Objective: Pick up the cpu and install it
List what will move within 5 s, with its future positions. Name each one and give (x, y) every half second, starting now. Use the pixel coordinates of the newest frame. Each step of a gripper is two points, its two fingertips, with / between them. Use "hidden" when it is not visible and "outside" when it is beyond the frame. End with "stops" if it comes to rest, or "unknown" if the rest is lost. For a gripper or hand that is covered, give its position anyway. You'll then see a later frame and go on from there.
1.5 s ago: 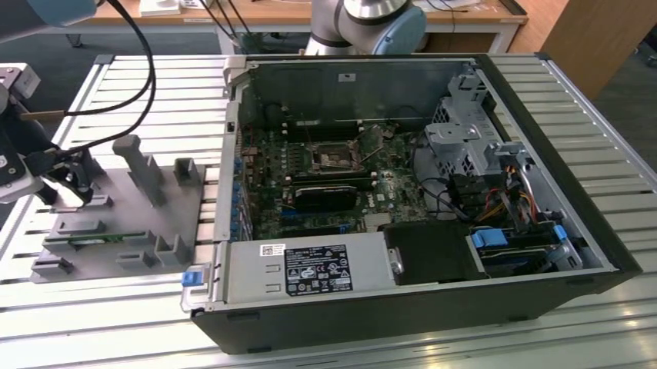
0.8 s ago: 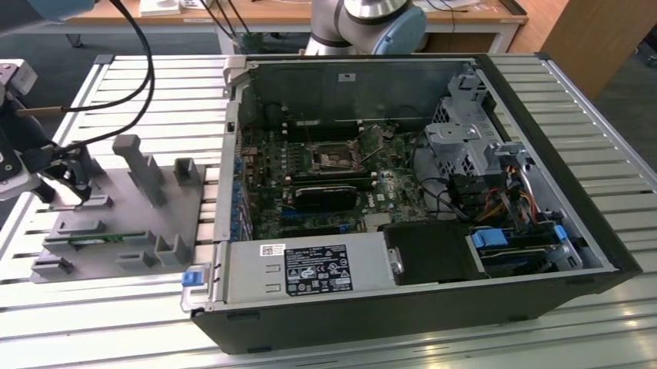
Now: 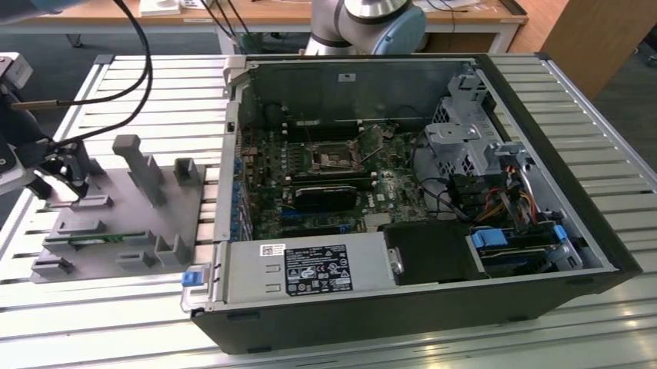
silver CPU chip: (59, 191) (56, 188) (54, 185) (51, 182) (48, 179) (47, 178) (45, 176) (43, 173) (40, 170) (36, 166) (33, 163)
gripper: (84, 203)/(52, 205) (81, 200)/(49, 202) (78, 197)/(46, 199) (76, 194)/(43, 196) (74, 191)/(40, 193) (71, 189)/(37, 191) (69, 186)/(35, 188) (66, 183)/(32, 185) (64, 180)/(29, 182) (61, 177)/(26, 179) (59, 174)/(23, 177)

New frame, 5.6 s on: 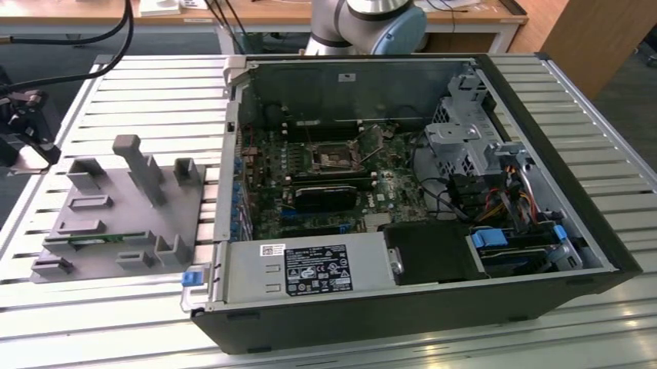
silver CPU chip: (29, 160) (26, 157) (22, 153) (19, 150) (16, 147) (13, 143) (9, 139) (5, 135) (2, 130) (0, 127) (0, 123)
gripper: (56, 171)/(19, 173) (53, 168)/(17, 170) (51, 166)/(14, 168) (48, 162)/(10, 164) (45, 159)/(7, 161) (42, 155)/(3, 157) (38, 152)/outside (35, 148)/outside (32, 145)/outside (29, 141)/outside (26, 138)/outside

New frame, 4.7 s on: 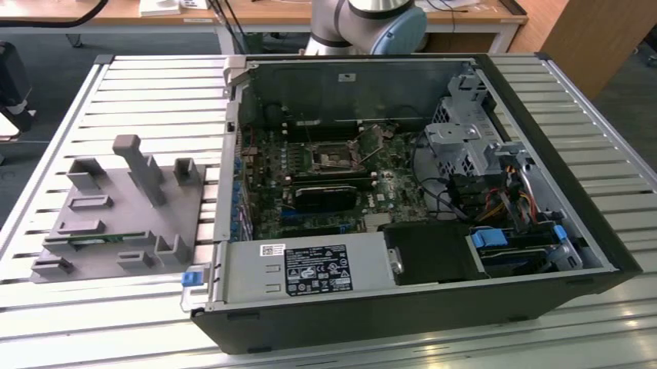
silver CPU chip: (0, 125) (0, 122) (0, 117) (0, 114) hidden hidden hidden hidden hidden (0, 82) (0, 82)
gripper: (28, 140)/outside (25, 136)/outside (22, 133)/outside (18, 128)/outside (10, 119)/outside (3, 112)/outside outside outside outside (4, 98)/outside (13, 98)/outside

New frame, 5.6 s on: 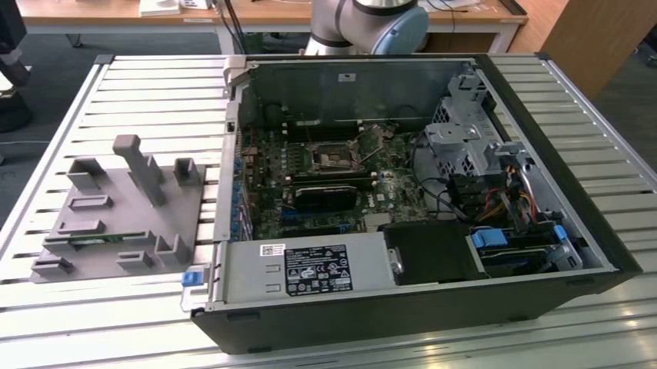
silver CPU chip: (0, 82) (5, 82) (13, 82) (23, 82) (31, 81) (38, 80) (43, 80) (48, 80) (54, 80) (60, 79) (65, 79)
gripper: (22, 97)/outside (34, 97)/outside (44, 96)/outside (54, 95)/(9, 97) (63, 95)/(18, 96) (69, 94)/(25, 96) (74, 94)/(30, 95) (80, 93)/(36, 95) (84, 93)/(41, 95) (90, 93)/(46, 94) (95, 93)/(52, 94)

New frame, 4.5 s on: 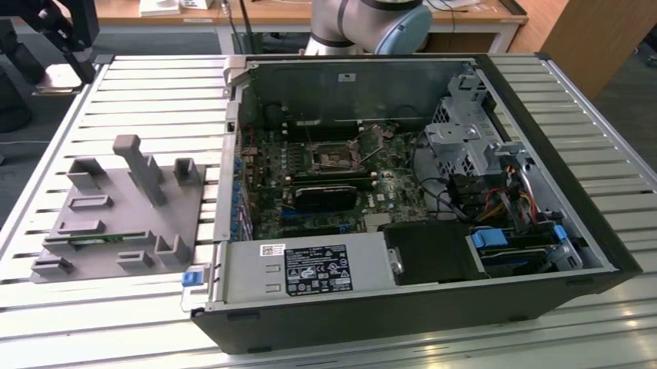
silver CPU chip: (60, 79) (65, 79) (71, 79) (78, 79) (84, 78) (89, 78) (94, 78) (100, 78) (110, 78) (123, 78) (135, 78)
gripper: (90, 93)/(46, 94) (95, 93)/(52, 94) (101, 92)/(58, 94) (106, 92)/(63, 94) (111, 92)/(68, 93) (116, 92)/(73, 93) (121, 92)/(78, 93) (128, 91)/(85, 93) (138, 91)/(95, 92) (149, 91)/(108, 92) (160, 90)/(119, 92)

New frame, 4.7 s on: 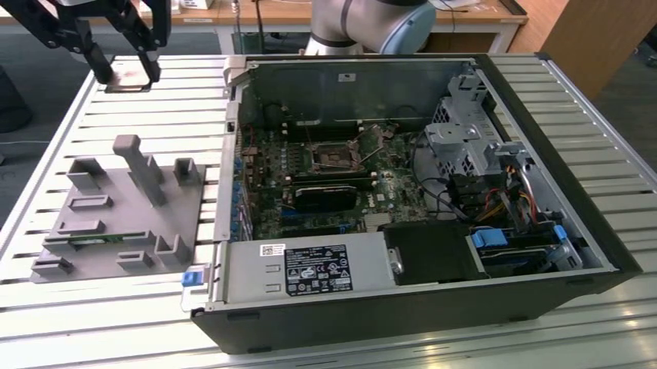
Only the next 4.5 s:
silver CPU chip: (128, 78) (140, 78) (149, 78) (156, 78) (162, 78) (169, 78) (176, 78) (184, 78) (192, 78) (199, 78)
gripper: (154, 91)/(112, 92) (165, 90)/(123, 92) (175, 90)/(134, 91) (184, 90)/(143, 91) (192, 90)/(152, 91) (197, 90)/(156, 91) (200, 90)/(160, 91) (206, 90)/(166, 91) (215, 89)/(175, 91) (224, 89)/(184, 91)

